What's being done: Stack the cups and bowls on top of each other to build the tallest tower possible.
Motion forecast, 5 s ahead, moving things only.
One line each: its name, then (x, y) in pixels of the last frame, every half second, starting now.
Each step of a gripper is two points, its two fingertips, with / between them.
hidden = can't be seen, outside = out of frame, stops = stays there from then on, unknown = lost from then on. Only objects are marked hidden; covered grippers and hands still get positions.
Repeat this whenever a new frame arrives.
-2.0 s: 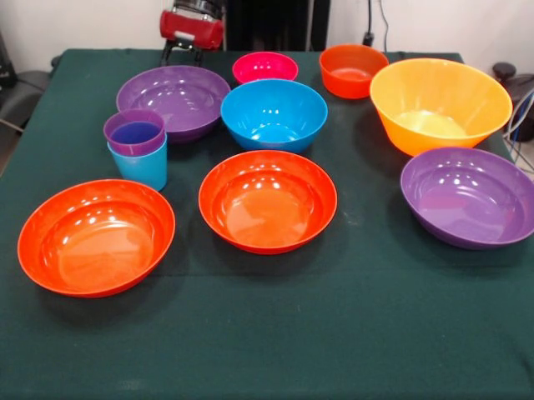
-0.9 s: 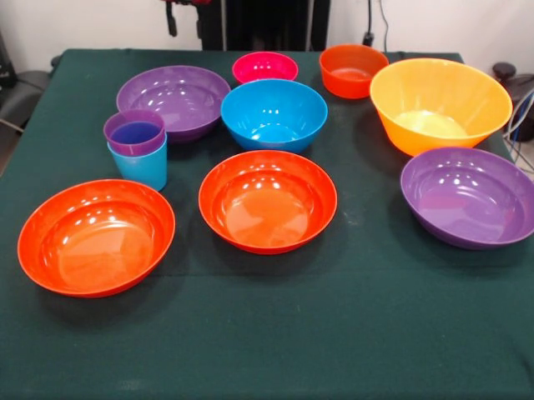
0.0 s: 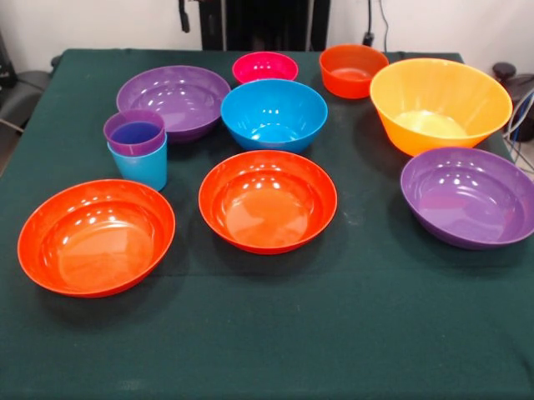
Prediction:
gripper: (213, 33)/(193, 32) (224, 34)/(204, 33) (231, 37)/(210, 36) (236, 41)/(215, 40) (242, 46)/(221, 45) (249, 49)/(227, 48) (251, 50)/(229, 49) (258, 54)/(236, 53) (263, 54)/(241, 54) (267, 56)/(246, 56) (271, 55)/(250, 55)

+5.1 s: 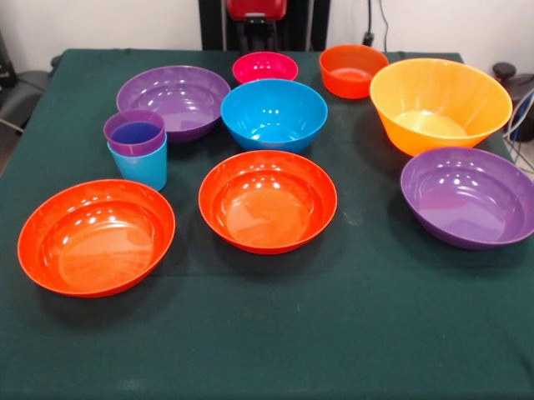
gripper: (271, 56)/(250, 55) (269, 59)/(248, 59) (268, 62)/(247, 62) (267, 65)/(246, 66) (267, 65)/(246, 66) (260, 67)/(238, 67) (243, 62)/(222, 61) (233, 58)/(212, 56) (233, 58)/(213, 55) (234, 57)/(212, 53) (231, 54)/(209, 50)

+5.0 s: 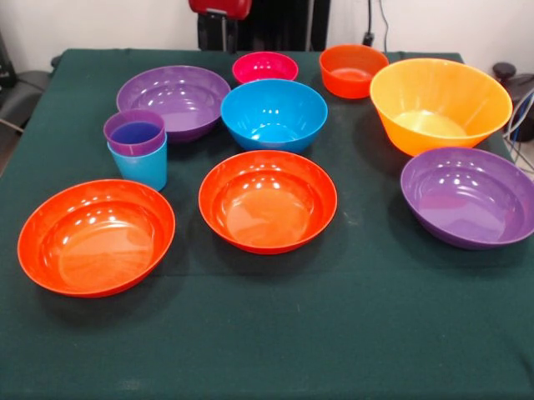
small pink bowl: (265, 72) (265, 72) (270, 74) (285, 75) stops
gripper: (231, 54)/(209, 50) (229, 52)/(207, 48) (242, 59)/(219, 56) (253, 63)/(230, 61) (254, 63)/(230, 61) (248, 53)/(225, 50) (245, 50)/(222, 46) (250, 53)/(226, 49) (257, 56)/(234, 52) (260, 58)/(237, 54) (265, 60)/(242, 56)

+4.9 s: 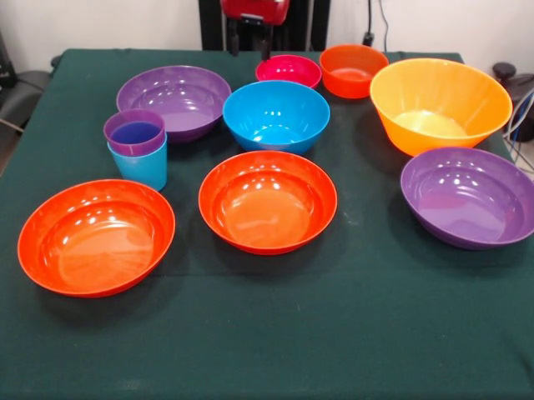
small pink bowl: (289, 75) (289, 75) (291, 75) (293, 76) (289, 73) (289, 72) (291, 72) (295, 73) (298, 74) (300, 75) (276, 53)
gripper: (264, 59)/(241, 56) (275, 65)/(252, 61) (287, 71)/(264, 68) (284, 70)/(261, 67) (280, 67)/(257, 64) (279, 67)/(257, 64) (278, 69)/(256, 66) (281, 76)/(257, 73) (273, 77)/(273, 77) (275, 75)/(274, 75) (249, 44)/(249, 44)

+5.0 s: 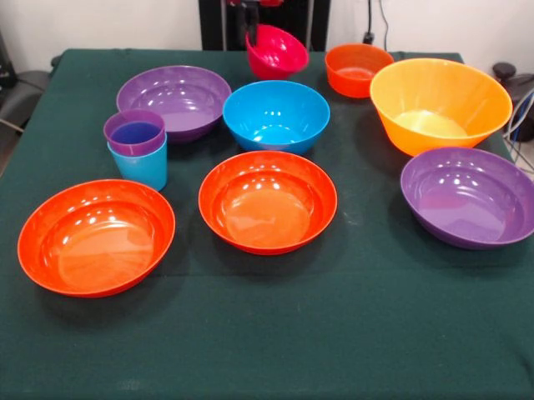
small pink bowl: (276, 53) (242, 16) (248, 13) (251, 6) (257, 1) (270, 8) (261, 35) (249, 67) (220, 75) (189, 77) (172, 82)
gripper: (251, 46)/(251, 46) (216, 3)/(216, 3) outside outside outside (237, 0)/(237, 0) (223, 39)/(223, 39) (211, 69)/(211, 69) (179, 78)/(179, 78) (149, 82)/(149, 82) (134, 90)/(134, 90)

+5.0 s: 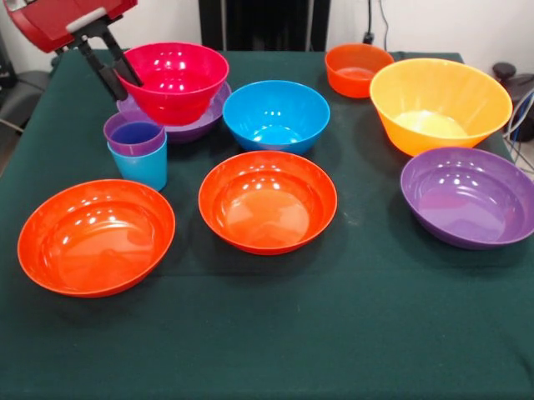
small pink bowl: (172, 82) (151, 93) (137, 99) (120, 100) (97, 96) (91, 90) (107, 84) (128, 78) (137, 80) (143, 84) (147, 87)
gripper: (133, 90)/(133, 90) (111, 102)/(111, 102) (96, 108)/(96, 108) (82, 106)/(82, 106) (56, 101)/(56, 101) (51, 94)/(51, 94) (77, 90)/(77, 90) (101, 85)/(101, 85) (109, 91)/(109, 91) (117, 97)/(117, 97) (120, 100)/(120, 100)

